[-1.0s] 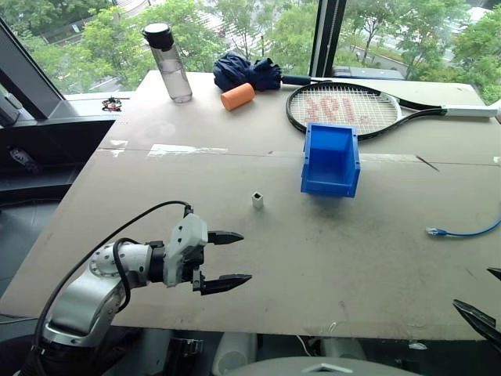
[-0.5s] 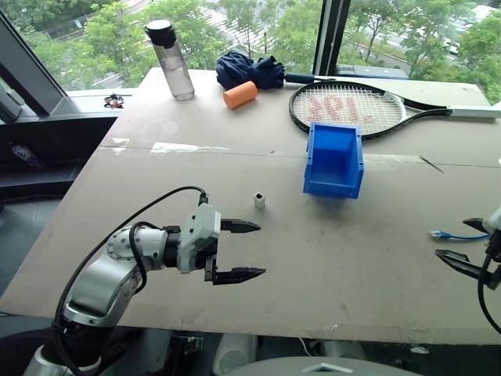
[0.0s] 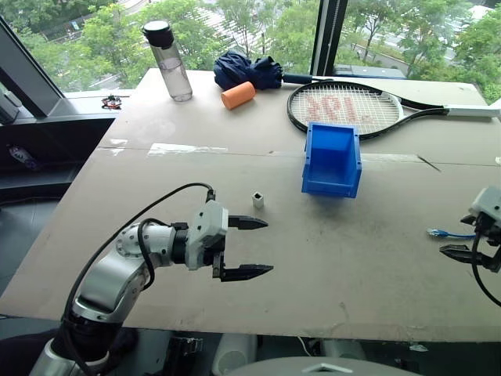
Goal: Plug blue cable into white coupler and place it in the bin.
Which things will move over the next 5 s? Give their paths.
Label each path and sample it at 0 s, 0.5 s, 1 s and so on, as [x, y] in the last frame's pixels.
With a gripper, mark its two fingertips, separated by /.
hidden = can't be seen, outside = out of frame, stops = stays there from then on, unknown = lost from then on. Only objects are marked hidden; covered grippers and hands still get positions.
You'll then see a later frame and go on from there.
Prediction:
blue network cable: [473, 230] [473, 230] [473, 230] [466, 230] [434, 231] [402, 232] [383, 232] [383, 232] [386, 235] [382, 213] [382, 205]
left gripper: [268, 225]/[274, 267] [279, 223]/[287, 269] [288, 228]/[297, 279] [280, 209]/[289, 253] [278, 212]/[286, 254] [276, 216]/[283, 256] [287, 219]/[294, 255] [330, 221]/[333, 247] [341, 230]/[343, 240] [333, 219]/[334, 225] [326, 204]/[328, 211]
right gripper: [460, 220]/[439, 249] [455, 215]/[438, 243] [444, 217]/[429, 242] [432, 222]/[421, 244] [400, 228]/[391, 246] [368, 234]/[360, 247] [363, 226]/[348, 262] [398, 269]/[365, 295] [386, 259]/[350, 268] [352, 214]/[331, 216] [338, 200]/[330, 202]

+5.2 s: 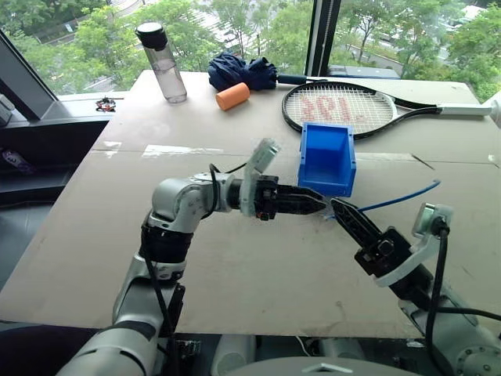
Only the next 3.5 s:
blue network cable: [383, 204] [383, 202] [381, 197] [355, 189] [323, 179] [290, 169] [308, 165] [358, 138]
white coupler: hidden [258, 201] [257, 197] [262, 205] [269, 216] [276, 227] [288, 220] [308, 192]
left gripper: [324, 198]/[326, 206] [257, 181]/[273, 204] [259, 190]/[270, 200] [266, 201]/[273, 209] [275, 213]/[280, 222] [283, 224]/[286, 236] [267, 215]/[271, 235] [247, 206]/[257, 233]
right gripper: [335, 198]/[330, 200] [336, 197]/[332, 200] [330, 199]/[325, 201] [311, 202]/[306, 207] [289, 207]/[284, 212] [267, 211]/[262, 218] [281, 203]/[278, 210] [308, 169]/[304, 177]

